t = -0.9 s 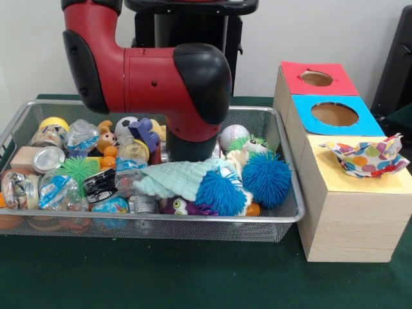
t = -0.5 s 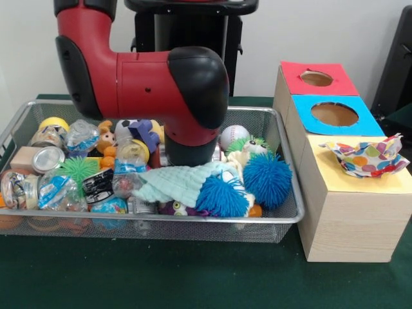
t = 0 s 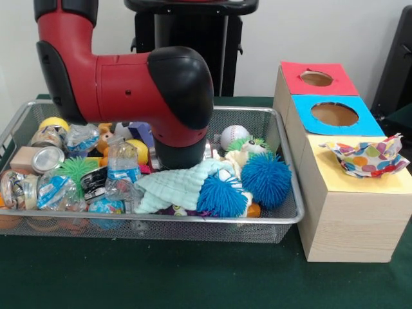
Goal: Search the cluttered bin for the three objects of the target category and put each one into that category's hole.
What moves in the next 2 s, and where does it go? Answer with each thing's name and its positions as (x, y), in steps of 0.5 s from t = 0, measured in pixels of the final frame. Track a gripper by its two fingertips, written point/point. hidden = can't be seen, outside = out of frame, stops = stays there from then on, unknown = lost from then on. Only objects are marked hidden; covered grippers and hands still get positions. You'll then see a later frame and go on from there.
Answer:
mint green cloth: (176, 186) (176, 185) (175, 185) (174, 181) (173, 178)
gripper: (182, 189)/(182, 189) (180, 189)/(180, 189) (180, 189)/(180, 189) (174, 185)/(174, 185) (169, 181)/(169, 181)

